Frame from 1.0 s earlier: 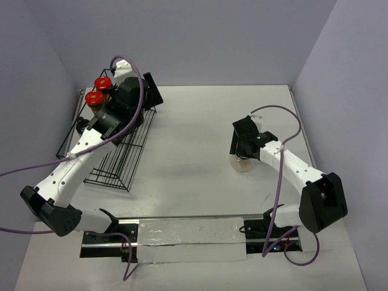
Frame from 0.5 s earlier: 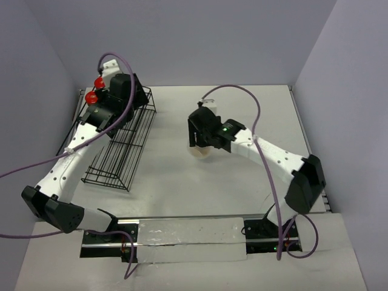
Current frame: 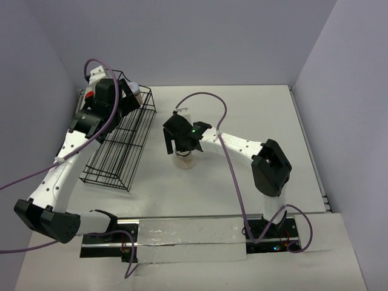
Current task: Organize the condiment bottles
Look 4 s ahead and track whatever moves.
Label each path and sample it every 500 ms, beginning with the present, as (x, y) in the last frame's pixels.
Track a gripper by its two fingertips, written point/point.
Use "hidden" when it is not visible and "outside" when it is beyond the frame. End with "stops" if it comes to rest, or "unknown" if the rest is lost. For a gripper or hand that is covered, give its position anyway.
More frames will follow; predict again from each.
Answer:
clear jar of beige powder: (184, 156) (184, 156) (184, 156) (184, 156) (184, 156) (178, 157) (141, 104) (118, 118) (120, 124)
robot's left gripper: (112, 111)/(133, 100) (139, 120)/(160, 115) (170, 138)/(190, 140) (173, 147)/(194, 149) (175, 149)/(191, 151) (169, 149)/(186, 150) (128, 100)/(146, 95) (107, 116)/(123, 110) (103, 120)/(124, 111)
robot's right gripper: (173, 149)/(194, 145) (207, 141)/(229, 142) (238, 148)/(260, 154) (238, 145)/(259, 151) (239, 146)/(261, 152) (239, 146)/(260, 152) (238, 146)/(259, 152) stops

